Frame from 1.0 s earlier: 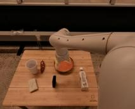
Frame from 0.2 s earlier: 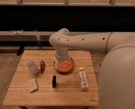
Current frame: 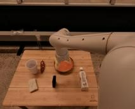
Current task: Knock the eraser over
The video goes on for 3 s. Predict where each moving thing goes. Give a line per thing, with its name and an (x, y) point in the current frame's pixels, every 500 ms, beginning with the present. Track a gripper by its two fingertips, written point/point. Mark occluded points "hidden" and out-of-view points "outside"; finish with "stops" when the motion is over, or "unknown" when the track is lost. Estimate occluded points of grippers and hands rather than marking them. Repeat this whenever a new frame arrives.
robot's right gripper: (56, 69)/(69, 64) (56, 69)/(69, 64) (56, 69)/(69, 64) (59, 70)/(72, 65) (62, 75)/(74, 70) (61, 81)/(73, 75) (55, 83)/(67, 76)

